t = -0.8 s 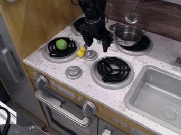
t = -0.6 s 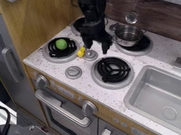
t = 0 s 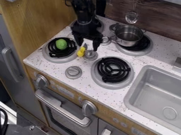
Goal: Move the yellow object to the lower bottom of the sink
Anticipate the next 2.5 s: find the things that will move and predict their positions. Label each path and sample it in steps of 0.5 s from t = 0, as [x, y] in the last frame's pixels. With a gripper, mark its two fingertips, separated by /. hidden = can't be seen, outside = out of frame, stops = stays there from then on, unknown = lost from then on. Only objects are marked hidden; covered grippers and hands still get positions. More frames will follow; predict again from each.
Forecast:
yellow-handled toy knife: [82, 50] [82, 50] [82, 50] [82, 51] [87, 50] [102, 44]
black robot gripper: [80, 46]/[95, 51] [76, 47]/[90, 52] [73, 49]/[87, 54] [73, 52]/[85, 56] [81, 53]/[89, 57] [97, 49]/[106, 53]

